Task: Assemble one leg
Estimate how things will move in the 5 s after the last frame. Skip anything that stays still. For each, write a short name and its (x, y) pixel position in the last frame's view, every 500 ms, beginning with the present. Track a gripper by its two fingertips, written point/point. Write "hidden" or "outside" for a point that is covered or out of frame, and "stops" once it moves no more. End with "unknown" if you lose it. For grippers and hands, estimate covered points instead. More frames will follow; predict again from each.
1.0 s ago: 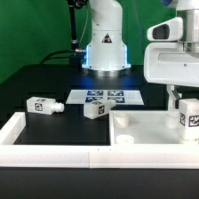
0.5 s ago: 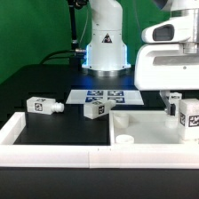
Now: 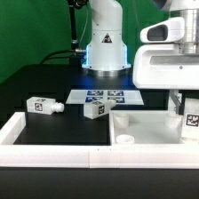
gripper: (184, 114)/outside (183, 114)/(196, 118) (182, 114)/(192, 118) (173, 111)/outside (178, 114)/outside (184, 114)/outside (189, 113)/outside (192, 113)/outside (178, 111)/outside (174, 116)/outside (182, 115)/outside

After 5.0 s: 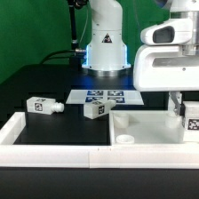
white square table leg with marker tags: (192, 124) (191, 122) (191, 121) (191, 122) (191, 124) (191, 125) (191, 125) (192, 125) (191, 125) (187, 126) (186, 126)
gripper: (182, 115)/outside (184, 113)/outside (189, 109)/(197, 114) (183, 110)/outside (179, 112)/outside (172, 116)/outside (184, 116)/outside (188, 114)/(197, 120) (191, 115)/(195, 121) (191, 115)/(188, 121) (191, 114)/(187, 123)

